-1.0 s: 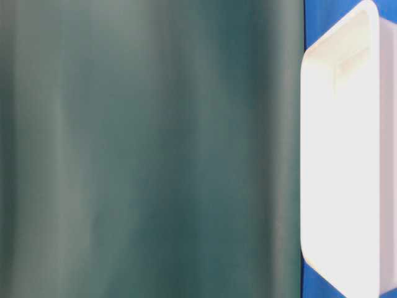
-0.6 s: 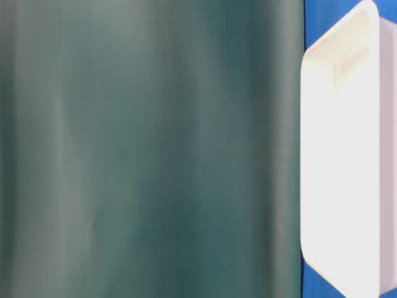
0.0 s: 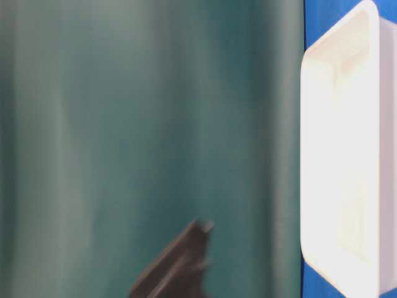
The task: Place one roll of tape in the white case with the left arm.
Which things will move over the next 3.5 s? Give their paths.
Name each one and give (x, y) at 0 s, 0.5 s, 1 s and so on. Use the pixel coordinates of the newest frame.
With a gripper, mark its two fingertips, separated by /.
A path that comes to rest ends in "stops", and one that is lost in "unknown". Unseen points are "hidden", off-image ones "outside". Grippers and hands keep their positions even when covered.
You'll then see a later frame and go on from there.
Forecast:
red tape roll: hidden hidden hidden hidden hidden (329, 160) (352, 159) (356, 162)
black and white gripper: (211, 225)/(198, 222) (396, 159)/(372, 153) outside outside outside (352, 154)/(338, 154) (367, 152)/(352, 153) (263, 164)/(256, 162)

